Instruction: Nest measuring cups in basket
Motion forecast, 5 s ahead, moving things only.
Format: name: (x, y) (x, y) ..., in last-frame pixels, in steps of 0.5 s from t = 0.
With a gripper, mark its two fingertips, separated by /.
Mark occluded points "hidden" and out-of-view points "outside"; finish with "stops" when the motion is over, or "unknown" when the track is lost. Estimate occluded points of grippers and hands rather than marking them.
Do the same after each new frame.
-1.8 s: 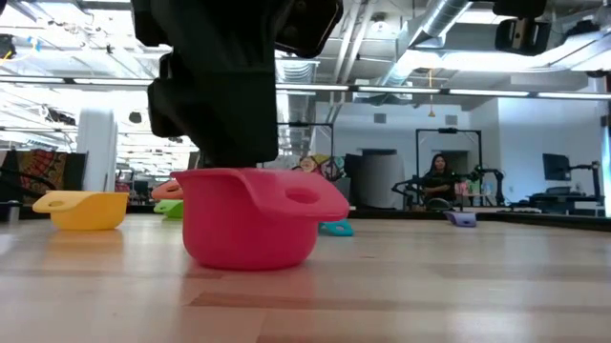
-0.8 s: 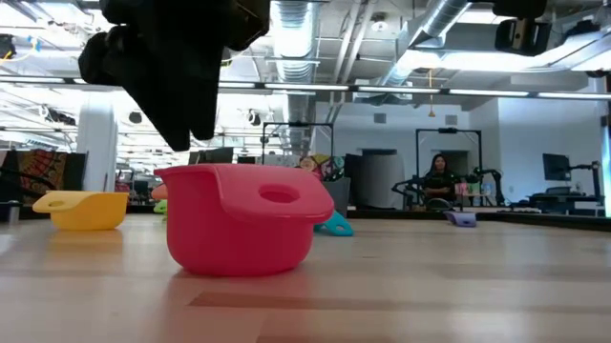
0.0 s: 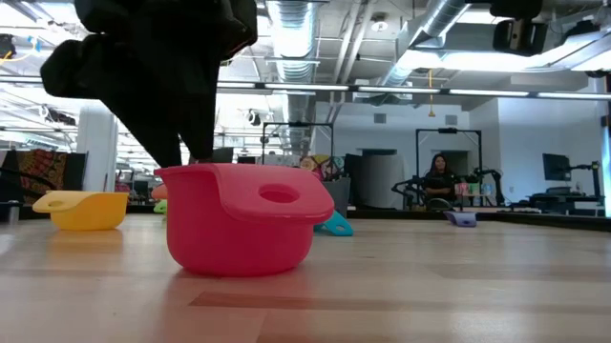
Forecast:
pink measuring cup: (243, 218) (243, 218) (226, 218) (202, 199) (216, 103) (229, 63) (237, 107) (241, 150) (232, 184) (229, 196) (229, 196)
robot's left gripper: (182, 166)/(207, 154) (174, 185)/(204, 173) (178, 201)/(184, 198) (191, 193)/(192, 193) (216, 83)/(216, 83) (200, 85)/(200, 85) (215, 127)/(215, 127) (231, 146)/(231, 146) (224, 161)/(225, 161) (221, 162)/(227, 160) (228, 135)/(235, 131)
robot's right gripper: outside/(465, 5) outside/(461, 7) outside/(461, 5) outside/(461, 3) outside outside/(421, 18) (393, 0)/(393, 24) (389, 11)/(390, 33) (396, 14)/(396, 37) (397, 14)/(397, 38) (391, 16)/(392, 41)

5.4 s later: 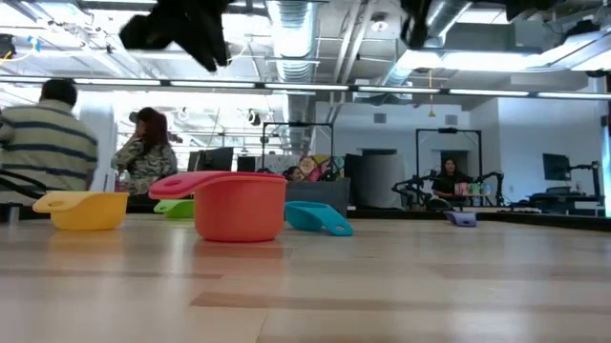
robot's left gripper: (222, 72)/(228, 67) (200, 21)/(204, 14) (120, 24)/(125, 18) (4, 9)/(10, 2) outside outside outside stops
robot's right gripper: outside outside outside (287, 5)/(293, 22) outside/(279, 17) outside outside outside outside outside outside

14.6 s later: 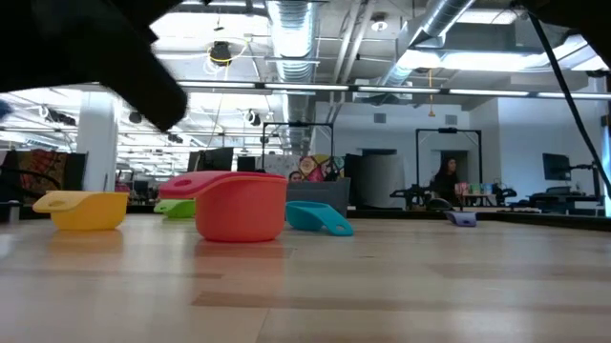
dark blue measuring cup: (1, 111) (10, 71) hidden hidden hidden hidden hidden hidden hidden (105, 3) (121, 13)

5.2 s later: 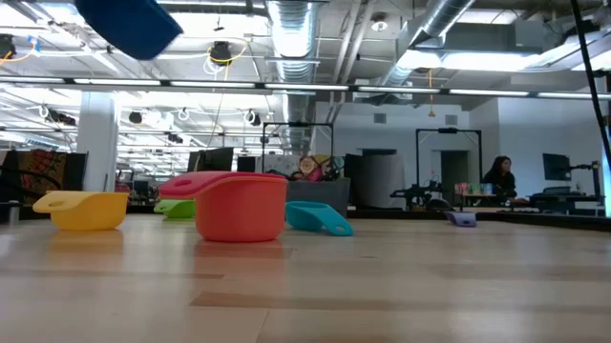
dark blue measuring cup: (126, 18) (172, 46) (177, 51) (191, 57) (199, 62) (208, 69) (205, 68) (201, 67) stops
robot's left gripper: outside outside outside (174, 6)/(174, 6) (198, 17)/(198, 17) (209, 30)/(209, 30) (203, 31)/(203, 31) (191, 23)/(191, 23) stops

